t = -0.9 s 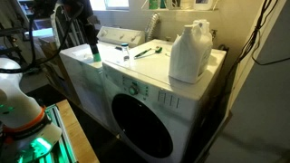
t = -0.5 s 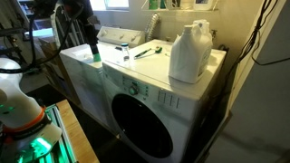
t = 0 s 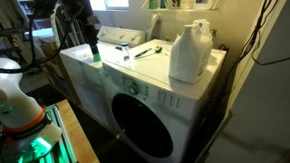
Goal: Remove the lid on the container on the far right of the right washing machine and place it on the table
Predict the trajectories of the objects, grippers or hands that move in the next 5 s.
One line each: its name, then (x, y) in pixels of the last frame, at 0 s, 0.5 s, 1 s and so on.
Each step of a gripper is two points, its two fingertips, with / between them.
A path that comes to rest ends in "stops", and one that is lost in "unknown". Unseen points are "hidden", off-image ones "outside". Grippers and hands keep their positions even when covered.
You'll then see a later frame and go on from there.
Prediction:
gripper: (97, 54)/(91, 45) (97, 53)/(92, 44) (122, 26)/(114, 23) (155, 13)/(145, 13) (169, 14)/(158, 15) (176, 16)/(164, 16) (186, 24)/(174, 22) (191, 28)/(179, 25) (192, 29)/(182, 26) (195, 29)/(186, 26) (194, 30)/(189, 28)

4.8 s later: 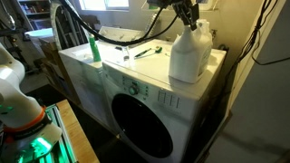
small white jug cap: (188, 27) (189, 23) (184, 20) (170, 17) (159, 21) (154, 32) (156, 41) (158, 55) (159, 63) (159, 66) (159, 66)
gripper: (194, 30)/(188, 28) (194, 30)/(189, 28) (196, 16)/(190, 15) (181, 12)/(175, 11) (161, 26)/(156, 26) (158, 31)/(154, 31) (161, 36)/(156, 36) (162, 57)/(158, 55) (162, 65)/(158, 64) (163, 66)/(159, 64) (163, 62)/(154, 58)

